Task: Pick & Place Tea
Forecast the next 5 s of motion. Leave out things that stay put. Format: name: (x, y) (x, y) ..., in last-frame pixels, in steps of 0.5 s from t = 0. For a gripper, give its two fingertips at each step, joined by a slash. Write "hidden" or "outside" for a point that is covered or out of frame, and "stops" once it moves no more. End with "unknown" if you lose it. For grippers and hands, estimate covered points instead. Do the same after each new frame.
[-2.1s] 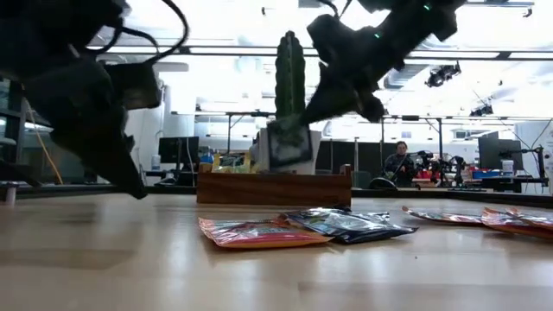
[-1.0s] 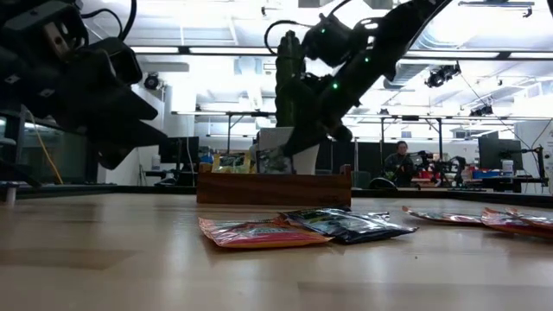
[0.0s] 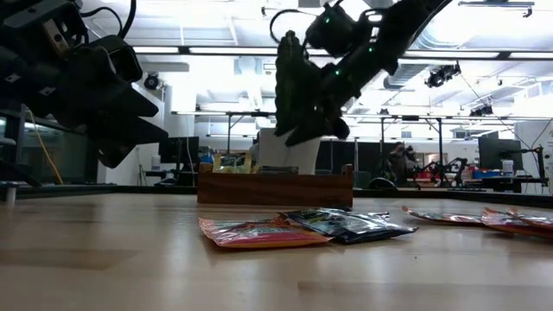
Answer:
black tea packet: (350, 225) (350, 225) (350, 225) (350, 225) (350, 225) (351, 226) (350, 225) (343, 223) (338, 220) (338, 216) (337, 213)
red-orange tea packet: (262, 232) (262, 232) (262, 232) (262, 232) (262, 232) (259, 232) (252, 231) (246, 228) stops
robot's left gripper: (164, 117)/(154, 92) (164, 118)/(155, 93) (196, 111)/(189, 85) (294, 113)/(299, 77) (330, 142)/(350, 116) (339, 175)/(363, 151) (308, 199)/(328, 187) (294, 207)/(312, 200) (292, 209)/(309, 204) stops
robot's right gripper: (277, 135)/(286, 144) (279, 91)/(287, 105) (322, 98)/(324, 113) (369, 146)/(365, 160) (388, 148)/(378, 164) (365, 138)/(358, 154) (365, 158)/(357, 173) (337, 175)/(336, 194) (321, 174)/(324, 196) (315, 170)/(321, 193) (290, 199)/(304, 225)

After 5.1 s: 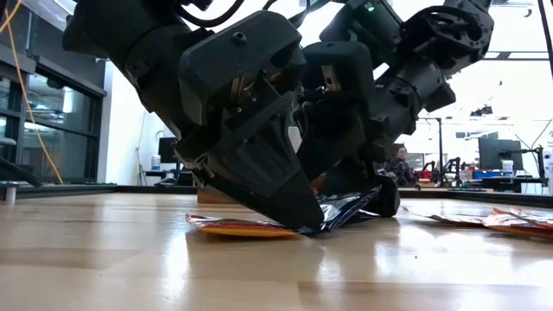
black tea packet: (337, 213) (338, 214) (338, 215) (341, 215) (352, 221) (341, 191) (317, 139) (299, 113) (276, 131) (274, 161) (275, 163)
red-orange tea packet: (243, 226) (238, 227) (234, 228) (232, 229) (220, 228) (213, 228) stops
robot's left gripper: (293, 212)/(309, 206) (291, 218)/(304, 211) (290, 219)/(303, 211) (293, 217)/(307, 208) (285, 188)/(295, 175) (247, 134)/(250, 125) (199, 127)/(199, 122) (171, 142)/(168, 128) (171, 117)/(162, 95) (171, 111)/(158, 89) (170, 111)/(156, 90)
robot's right gripper: (287, 198)/(301, 223) (298, 213)/(302, 220) (302, 216)/(303, 217) (309, 207)/(309, 207) (325, 218)/(325, 218) (316, 177)/(316, 177) (302, 108)/(302, 108) (297, 86)/(297, 86) (270, 114)/(270, 114) (270, 143)/(270, 143) (268, 145)/(274, 147)

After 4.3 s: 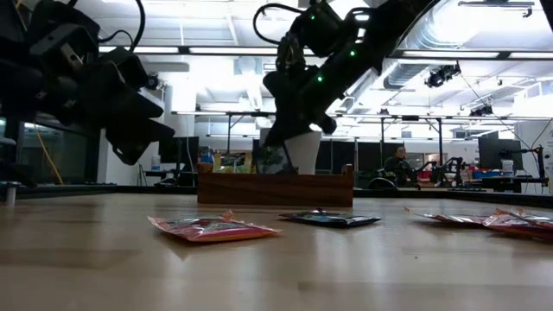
black tea packet: (331, 219) (331, 219) (331, 219) (331, 219) (331, 219) (330, 217) (329, 213) (327, 210) (328, 206) (330, 202) (328, 196)
robot's left gripper: (173, 115)/(161, 93) (170, 112)/(156, 90) (170, 111)/(156, 90) (171, 112)/(158, 91) (192, 107)/(181, 86) (210, 120)/(203, 102) (266, 135)/(264, 114) (279, 180)/(282, 162) (272, 189)/(279, 173) (293, 182)/(303, 161) (312, 166)/(322, 146)
robot's right gripper: (268, 141)/(268, 141) (272, 147)/(274, 148) (267, 139)/(277, 145) (276, 114)/(285, 122) (314, 122)/(314, 123) (342, 145)/(342, 145) (355, 187)/(355, 187) (368, 232)/(368, 232) stops

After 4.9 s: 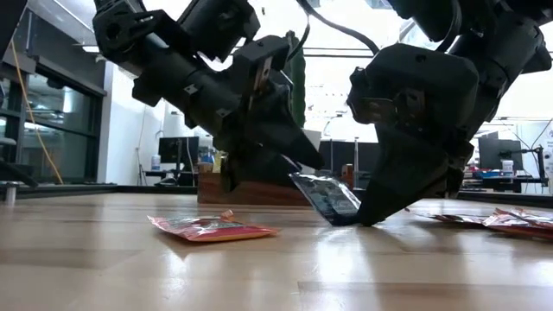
black tea packet: (331, 200) (317, 183) (302, 167) (289, 157) (278, 152) (274, 152) (279, 154) (280, 155) (276, 160) (271, 166) (271, 168)
robot's left gripper: (313, 165)/(324, 142) (302, 176)/(302, 175) (299, 164)/(299, 164) (260, 113)/(260, 113) (262, 112)/(262, 112) (265, 129)/(265, 129) (267, 133)/(267, 133) (265, 135)/(265, 135) (262, 137)/(262, 137) (263, 136)/(263, 136) (262, 146)/(262, 146)
robot's right gripper: (367, 233)/(367, 233) (367, 233)/(367, 233) (359, 165)/(359, 165) (352, 147)/(352, 147) (323, 145)/(323, 145) (320, 147)/(320, 147) (319, 147)/(319, 147) (319, 147)/(319, 147) (319, 147)/(319, 147) (322, 150)/(322, 150) (324, 152)/(324, 152)

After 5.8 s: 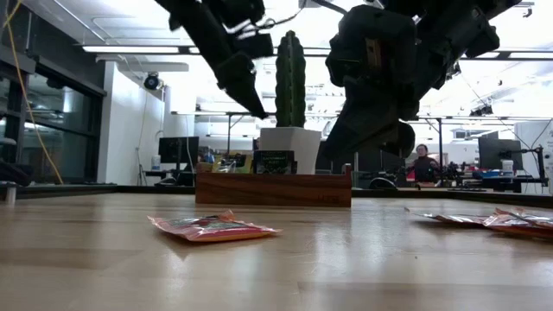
robot's left gripper: (267, 108)/(268, 107) (223, 98)/(222, 96) (187, 87)/(184, 79) (159, 82)/(148, 68) (132, 110)/(113, 95) (144, 133)/(131, 107) (149, 142)/(136, 115) (150, 155)/(137, 130) (148, 165)/(137, 145) (147, 199)/(153, 172) (155, 200)/(165, 167)
robot's right gripper: (324, 156)/(324, 156) (328, 118)/(328, 118) (364, 83)/(364, 83) (352, 51)/(352, 51) (286, 65)/(286, 65) (218, 123)/(218, 123) (247, 196)/(247, 196) (249, 201)/(249, 201) (270, 236)/(270, 236) stops

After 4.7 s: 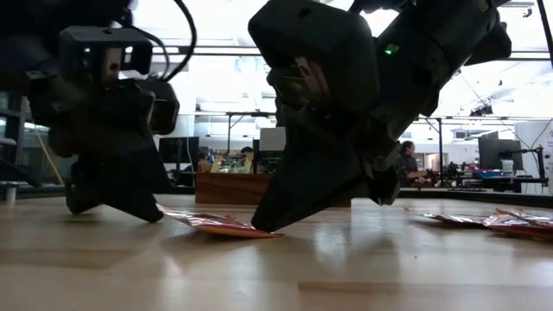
red-orange tea packet: (218, 224) (216, 223) (209, 220) (199, 217) (190, 217) (186, 217) (208, 197) (251, 115) (283, 90) (287, 95) (286, 97)
robot's left gripper: (154, 198)/(161, 168) (153, 200)/(164, 165) (161, 198)/(173, 166) (171, 194)/(183, 168) (170, 194)/(170, 193) (175, 194)/(175, 194) (192, 168)/(192, 168) (233, 80)/(233, 80) (268, 58)/(268, 58) (277, 70)/(277, 70) (278, 67)/(278, 67)
robot's right gripper: (269, 239)/(269, 239) (268, 239)/(268, 239) (251, 226)/(251, 226) (238, 216)/(238, 216) (235, 217)/(235, 217) (239, 175)/(239, 175) (342, 92)/(342, 92) (386, 102)/(386, 102) (374, 117)/(374, 117) (371, 78)/(371, 78) (347, 60)/(348, 62)

